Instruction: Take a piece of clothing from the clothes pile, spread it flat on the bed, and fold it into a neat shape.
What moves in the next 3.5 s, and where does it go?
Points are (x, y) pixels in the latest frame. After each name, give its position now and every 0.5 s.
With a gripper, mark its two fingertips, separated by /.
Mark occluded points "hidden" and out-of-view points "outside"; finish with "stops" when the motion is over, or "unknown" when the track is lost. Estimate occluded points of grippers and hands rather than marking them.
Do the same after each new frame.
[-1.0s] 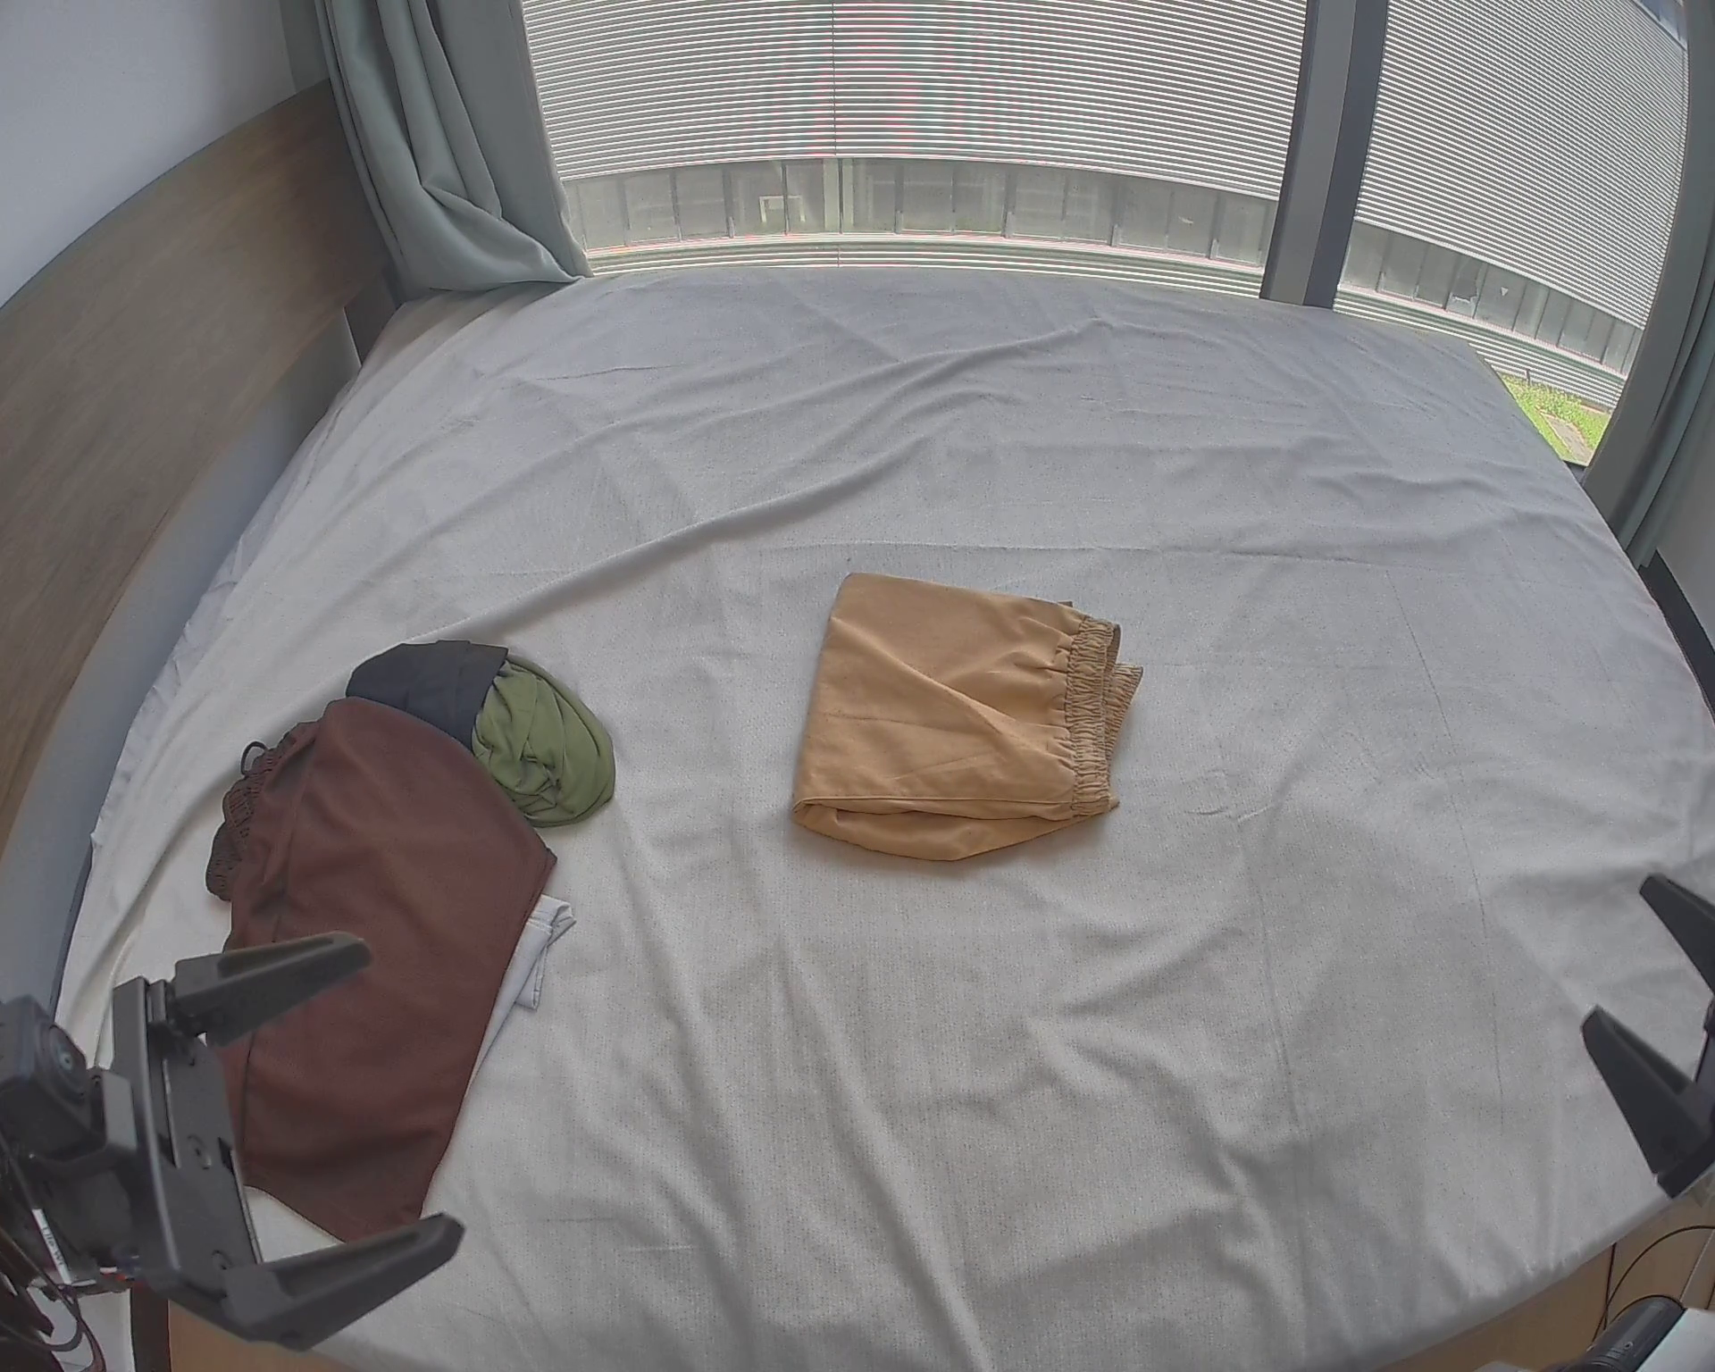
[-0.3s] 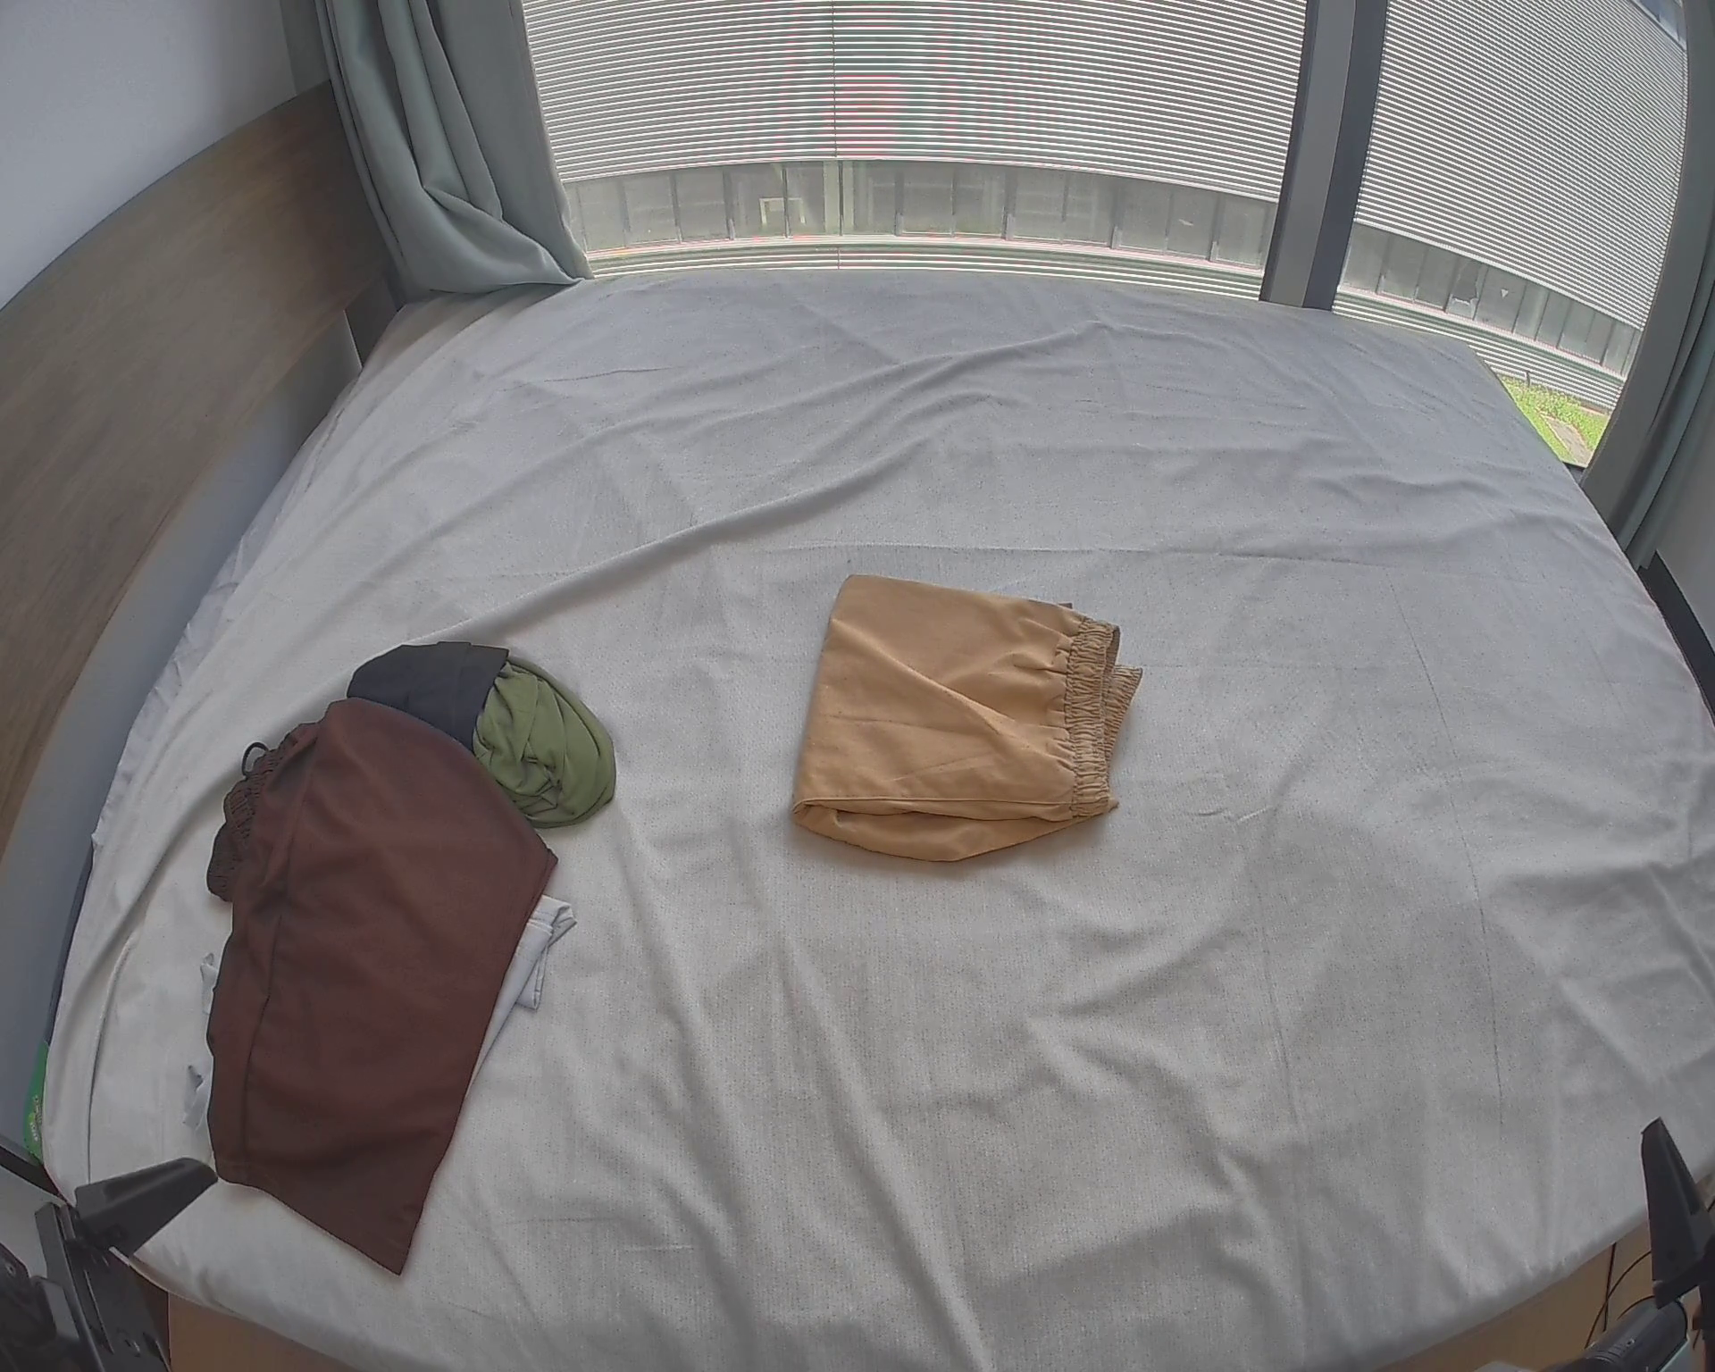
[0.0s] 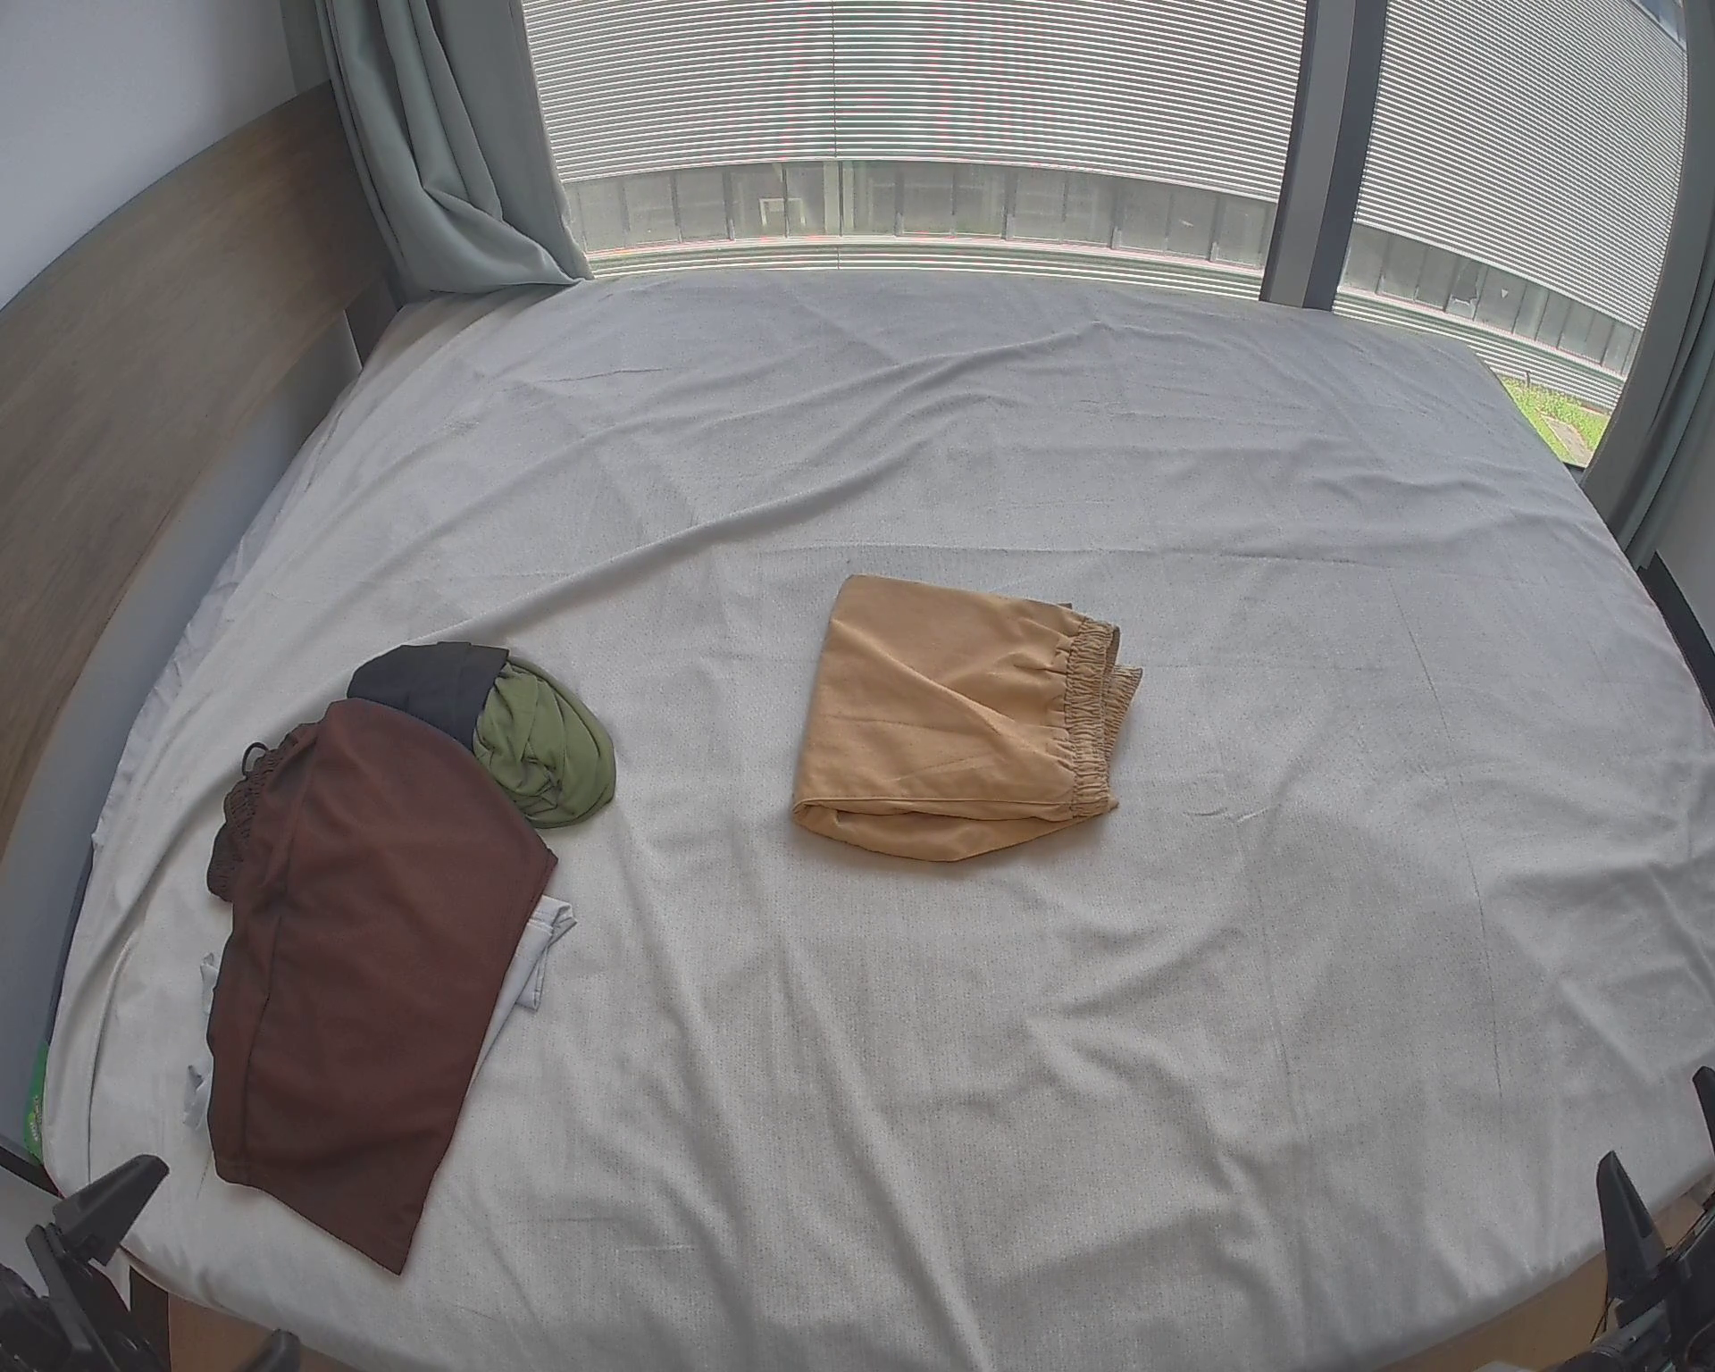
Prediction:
robot's left gripper: (160, 1162)/(281, 1328) (96, 1149)/(223, 1232) (81, 1152)/(203, 1221) stops

